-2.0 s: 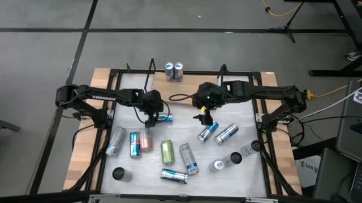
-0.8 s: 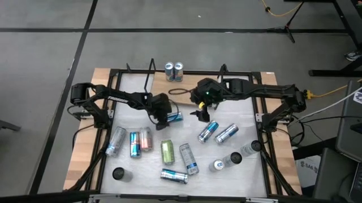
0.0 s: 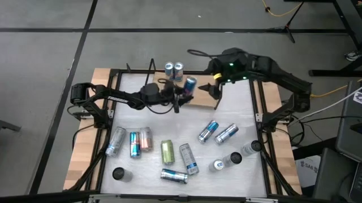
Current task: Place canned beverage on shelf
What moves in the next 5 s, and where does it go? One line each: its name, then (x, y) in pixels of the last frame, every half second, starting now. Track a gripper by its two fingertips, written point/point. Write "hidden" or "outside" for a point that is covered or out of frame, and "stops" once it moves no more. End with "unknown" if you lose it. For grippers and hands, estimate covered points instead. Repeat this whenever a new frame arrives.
blue and silver can: (188, 89) (184, 81) (183, 81) (184, 82) (184, 83) (184, 83) (184, 83) (184, 83) (185, 83) (190, 81) (199, 80)
robot's left gripper: (191, 90)/(193, 95) (189, 80)/(190, 86) (188, 80)/(189, 87) (189, 82)/(189, 89) (189, 84)/(190, 91) (190, 85)/(190, 92) (190, 85)/(190, 92) (190, 84)/(190, 94) (191, 86)/(190, 97) stops
robot's right gripper: (199, 88)/(203, 74) (199, 92)/(202, 80) (191, 94)/(194, 82) (183, 96)/(185, 85) (181, 97)/(183, 86) (181, 96)/(182, 89) (181, 96)/(182, 89) (181, 96)/(182, 88) (183, 97)/(184, 89) (188, 96)/(189, 88) (197, 92)/(199, 83)

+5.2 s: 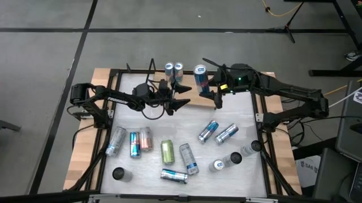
blue and silver can: (202, 80) (201, 84) (199, 87) (195, 91) (190, 95) (189, 98) (187, 101) (186, 104) stops
robot's left gripper: (192, 89)/(190, 99) (182, 71)/(181, 79) (179, 60)/(178, 69) (178, 71)/(178, 79) (178, 78)/(177, 89) (180, 84)/(179, 97) (183, 89)/(182, 102) (185, 96)/(184, 108) (186, 96)/(186, 109) (186, 94)/(187, 106) (186, 93)/(187, 103)
robot's right gripper: (200, 94)/(201, 85) (201, 98)/(202, 89) (198, 102)/(199, 94) (194, 105)/(195, 98) (192, 108)/(193, 101) (190, 113)/(191, 105) (190, 116)/(190, 107) stops

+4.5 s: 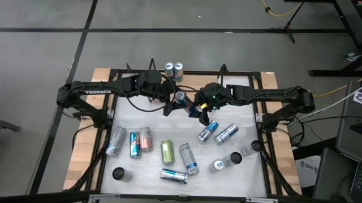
blue and silver can: (186, 104) (186, 103) (185, 103) (177, 94) (163, 75) (155, 66) (157, 68) (159, 70) stops
robot's left gripper: (186, 94)/(187, 106) (186, 93)/(187, 103) (186, 94)/(187, 102) (177, 86)/(178, 94) (163, 68)/(164, 76) (154, 58)/(156, 66) (158, 62)/(159, 69) (162, 64)/(162, 71) stops
robot's right gripper: (189, 115)/(190, 107) (189, 115)/(190, 107) (189, 116)/(190, 106) (197, 109)/(198, 99) (191, 108)/(193, 98) (188, 106)/(190, 96) stops

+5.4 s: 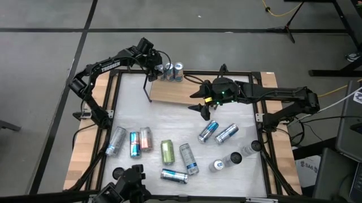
robot's left gripper: (162, 66)/(163, 73) (161, 65)/(162, 73) (161, 60)/(162, 70) (161, 56)/(163, 66) (165, 65)/(168, 75) (173, 89)/(177, 99) (168, 112)/(173, 120) (141, 131)/(150, 136) (128, 142)/(139, 146) (129, 148)/(139, 151) (130, 149)/(140, 151)
robot's right gripper: (188, 107)/(190, 97) (188, 107)/(190, 97) (188, 107)/(190, 97) (189, 106)/(191, 96) (201, 107)/(202, 96) (220, 117)/(218, 106) (221, 123)/(218, 113) (215, 121)/(213, 111) stops

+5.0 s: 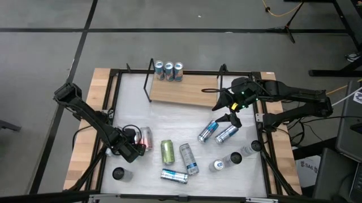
blue and silver can: (135, 145) (135, 144) (135, 144) (135, 143) (138, 139) (145, 126) (156, 105) (166, 99) (173, 98) (177, 97) (181, 95)
pink can: (147, 139) (147, 139) (148, 139) (149, 139) (152, 139) (158, 139) (159, 139) (157, 139) (154, 139) (151, 139) (145, 139)
robot's left gripper: (130, 149)/(140, 151) (130, 149)/(140, 151) (129, 148)/(139, 150) (130, 148)/(138, 149) (134, 146)/(141, 147) (144, 132)/(151, 133) (155, 106)/(162, 109) (165, 101)/(172, 104) (172, 98)/(179, 102) (176, 97)/(183, 102) (180, 95)/(187, 100)
robot's right gripper: (215, 121)/(212, 111) (215, 121)/(212, 111) (215, 121)/(212, 111) (214, 121)/(212, 110) (213, 120)/(211, 110) (209, 115)/(207, 105) (200, 108)/(200, 97) (184, 99)/(186, 89) (180, 96)/(182, 86) (180, 96)/(182, 86) (180, 100)/(181, 89)

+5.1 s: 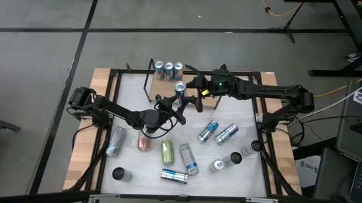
blue and silver can: (182, 94) (181, 92) (180, 91) (181, 92) (182, 92) (184, 93) (189, 104) (189, 110) (188, 112) stops
pink can: (144, 139) (136, 139) (131, 139) stops
robot's left gripper: (181, 94)/(187, 100) (180, 93)/(187, 98) (180, 93)/(187, 98) (180, 93)/(187, 98) (179, 92)/(189, 101) (174, 96)/(185, 107) (164, 89)/(174, 102) (176, 97)/(181, 113) (179, 102)/(183, 115) (180, 101)/(183, 114) (183, 105)/(186, 118)
robot's right gripper: (180, 98)/(181, 88) (179, 98)/(180, 88) (176, 99)/(177, 91) (177, 99)/(177, 91) (177, 101)/(177, 93) (182, 100)/(181, 91) (189, 111)/(186, 103) (189, 117)/(185, 110) stops

